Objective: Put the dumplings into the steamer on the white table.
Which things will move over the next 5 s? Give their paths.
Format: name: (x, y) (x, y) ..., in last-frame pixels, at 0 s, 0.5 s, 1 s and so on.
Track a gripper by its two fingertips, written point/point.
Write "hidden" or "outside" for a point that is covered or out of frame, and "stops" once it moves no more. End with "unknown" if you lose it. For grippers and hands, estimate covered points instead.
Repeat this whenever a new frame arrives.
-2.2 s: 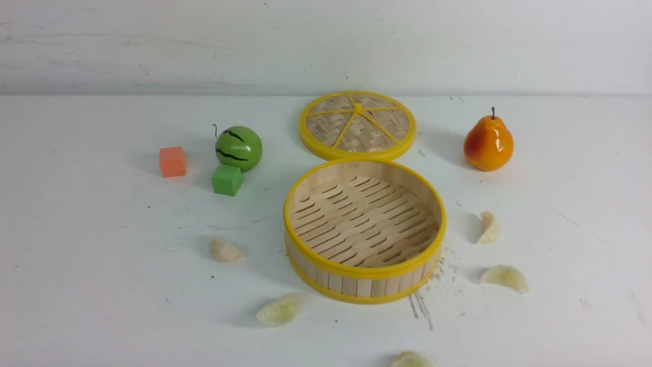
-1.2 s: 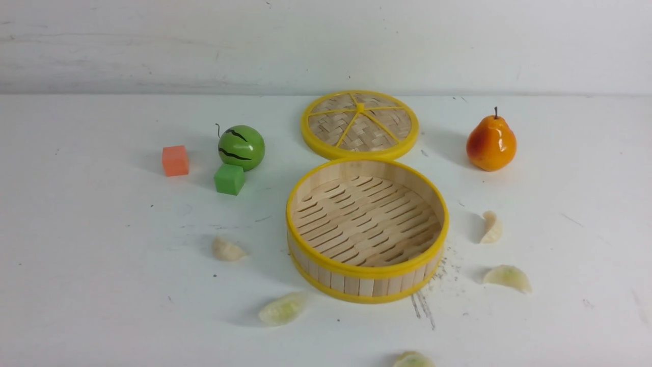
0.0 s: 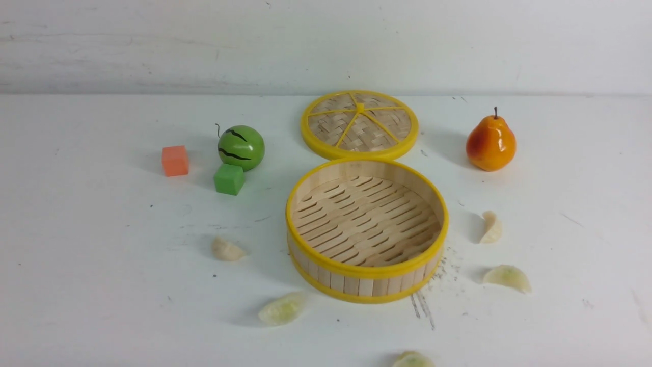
white dumpling: (228, 250) (228, 250) (228, 250) (228, 250) (228, 250) (228, 250) (228, 250) (254, 239) (362, 194) (385, 200) (388, 202)
robot's left gripper: outside outside outside outside (14, 282)/(14, 282) (164, 234)/(200, 234) (205, 240)/(246, 227) (235, 255)/(249, 252) (369, 198)/(384, 198) (382, 207)/(397, 206) (345, 93)/(396, 95)
robot's right gripper: outside outside outside outside (636, 270)/(636, 270) (594, 294)/(595, 294) (583, 294)/(585, 293) (584, 295)/(585, 294) (581, 289)/(583, 287) (583, 295)/(586, 293) (582, 296)/(587, 293)

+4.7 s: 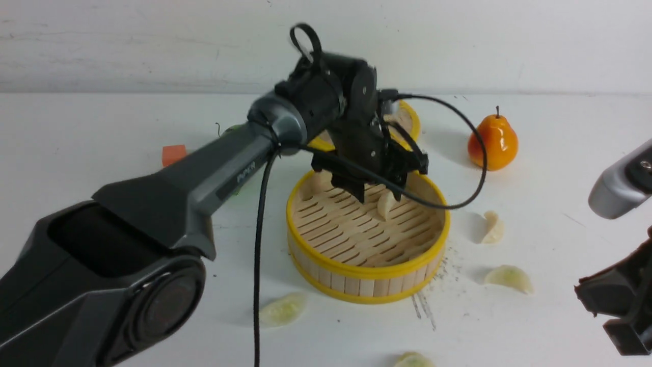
pale green dumpling: (282, 309) (282, 309) (282, 309) (279, 305) (316, 250) (355, 198) stops
pale green dumpling: (413, 362) (413, 362) (413, 362) (413, 362) (413, 362) (413, 362) (413, 362) hidden hidden (345, 205) (338, 216)
robot's left gripper: (370, 197)/(401, 198) (295, 90)/(347, 101) (262, 279)/(288, 313) (281, 314)/(297, 334) (329, 171)/(349, 175) (352, 201)/(370, 204) (328, 110)/(363, 116) (153, 136)/(153, 136) outside outside outside
robot's right gripper: (583, 296)/(586, 293) (581, 297)/(585, 293) (574, 292)/(579, 288) (573, 295)/(580, 289) (569, 289)/(577, 283) (569, 289)/(578, 282) (559, 266)/(562, 264) (435, 343)/(439, 334) outside/(409, 355) (346, 227)/(360, 215) (327, 213)/(342, 209)

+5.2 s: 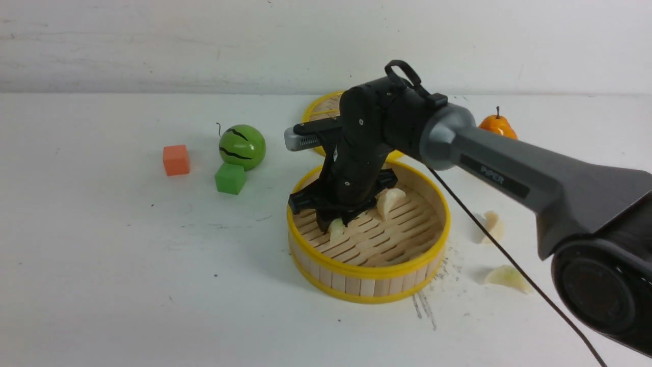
white dumpling: (491, 227) (491, 227) (475, 210) (454, 188) (434, 166) (410, 194) (387, 222) (368, 244) stops
pale green dumpling: (507, 278) (507, 278) (507, 278) (507, 278) (507, 278) (507, 278) (507, 278) (507, 279) (492, 266) (431, 204) (401, 230)
robot's right gripper: (322, 223)/(342, 217) (387, 164)/(424, 149) (498, 216)/(536, 218) (484, 230)/(508, 233) (433, 175)/(447, 172) (367, 249)/(383, 243) (440, 228)/(475, 204) (500, 271)/(527, 250) (496, 287)/(506, 278) (421, 212)/(434, 206) (391, 233)/(413, 225)

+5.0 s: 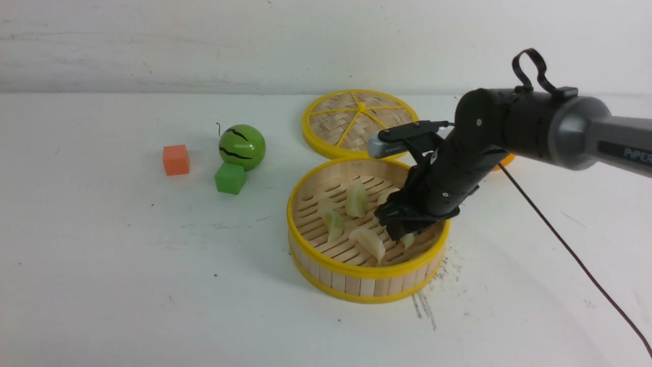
robot's left gripper: outside (77, 315)/(86, 318) (76, 319)/(86, 323) (76, 319)/(86, 323) (75, 319)/(87, 324) (74, 321)/(87, 326) (73, 322)/(88, 328) (66, 318)/(83, 325) (17, 285)/(17, 285) outside outside
robot's right gripper: (391, 234)/(412, 226) (461, 133)/(462, 133) (604, 175)/(605, 175) (636, 201)/(637, 201) outside outside outside stops

